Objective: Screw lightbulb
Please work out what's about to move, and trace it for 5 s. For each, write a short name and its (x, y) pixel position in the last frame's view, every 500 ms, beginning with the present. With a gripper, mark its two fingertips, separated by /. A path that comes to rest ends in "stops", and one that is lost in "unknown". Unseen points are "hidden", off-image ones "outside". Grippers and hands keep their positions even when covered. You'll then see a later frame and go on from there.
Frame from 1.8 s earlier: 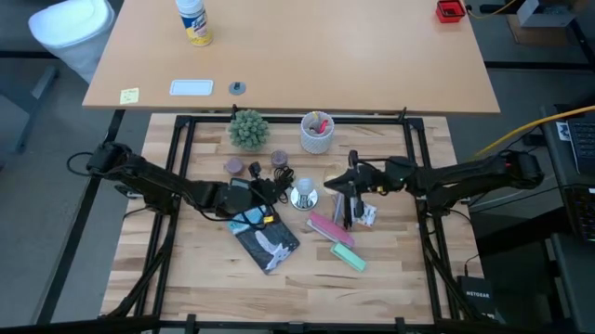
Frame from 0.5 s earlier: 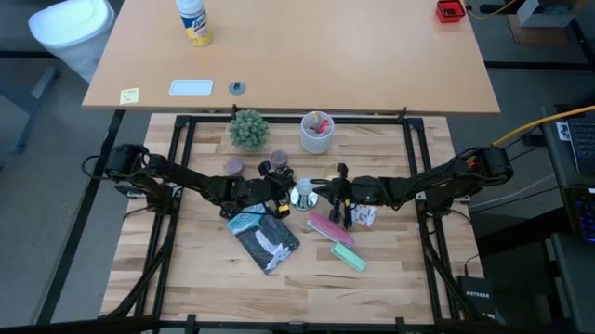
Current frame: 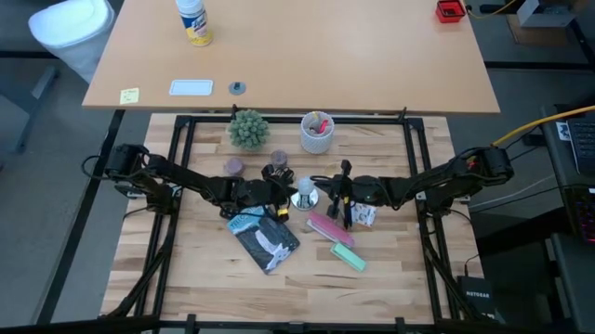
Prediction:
robot's left gripper: (298, 191)/(298, 191) (300, 195)/(300, 195) (297, 172)/(297, 172) (299, 176)/(299, 176) (299, 187)/(299, 187) (299, 197)/(299, 197) (298, 191)/(298, 192) (298, 173)/(298, 173) (298, 184)/(298, 184) (297, 196)/(297, 196) (296, 186)/(296, 186)
robot's right gripper: (315, 184)/(315, 183) (316, 178)/(316, 177) (320, 193)/(320, 193) (314, 198)/(314, 197) (313, 188)/(313, 187) (315, 182)/(315, 181) (316, 180)/(316, 179) (312, 194)/(312, 193) (314, 187)/(314, 186) (316, 178)/(316, 177) (318, 174)/(318, 173)

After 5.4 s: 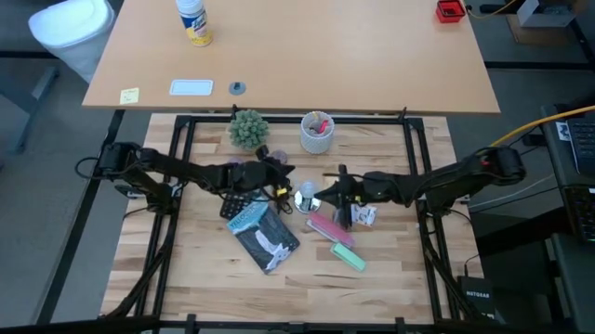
white light bulb: (308, 190) (307, 188) (307, 188) (305, 184) (299, 179) stops
round chrome lamp base: (308, 200) (307, 199) (307, 199) (307, 195) (299, 189) stops
robot's left gripper: (295, 168)/(295, 168) (301, 180)/(301, 180) (301, 187)/(301, 187) (300, 195)/(300, 195) (300, 195)/(300, 195) (297, 168)/(297, 169) (297, 169)/(297, 169) (296, 177)/(296, 177) (297, 185)/(297, 185) (296, 189)/(296, 189) (291, 169)/(291, 169)
robot's right gripper: (315, 196)/(315, 195) (313, 194)/(313, 193) (314, 190)/(314, 189) (317, 181)/(317, 180) (317, 180)/(318, 179) (310, 190)/(311, 190) (310, 188)/(310, 187) (310, 181)/(310, 180) (313, 174)/(313, 174) (313, 174)/(313, 173) (311, 189)/(311, 188)

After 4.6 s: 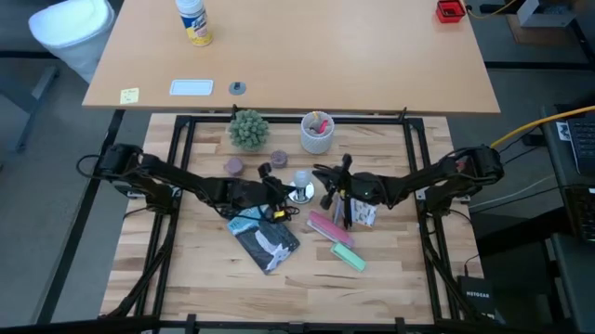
robot's left gripper: (295, 188)/(295, 188) (290, 165)/(290, 165) (294, 177)/(294, 177) (296, 189)/(296, 189) (296, 178)/(296, 178) (292, 165)/(292, 165) (295, 178)/(295, 178) (297, 190)/(297, 190) (297, 171)/(297, 171) (298, 169)/(298, 169) (298, 177)/(298, 178)
robot's right gripper: (313, 172)/(313, 172) (310, 192)/(311, 191) (312, 182)/(312, 182) (313, 173)/(313, 172) (314, 177)/(315, 176) (311, 192)/(311, 191) (311, 184)/(312, 183) (315, 172)/(315, 172) (314, 182)/(314, 182) (310, 189)/(311, 188) (311, 177)/(312, 177)

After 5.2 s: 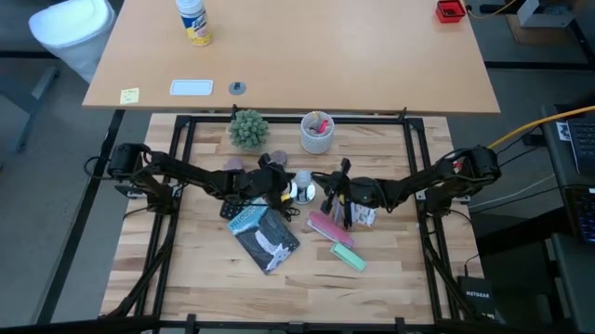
white light bulb: (303, 180) (303, 191) (302, 201) (302, 208) stops
robot's left gripper: (297, 180)/(297, 180) (298, 190)/(298, 191) (299, 188)/(299, 188) (281, 166)/(281, 166) (247, 147)/(247, 147) (234, 154)/(234, 154) (239, 167)/(239, 167) (236, 169)/(236, 169) (236, 173)/(236, 173) (234, 176)/(234, 176) (228, 167)/(228, 167)
robot's right gripper: (312, 176)/(312, 176) (313, 172)/(314, 171) (311, 173)/(312, 173) (336, 157)/(337, 156) (369, 147)/(369, 146) (384, 156)/(385, 155) (376, 168)/(376, 167) (371, 173)/(371, 173) stops

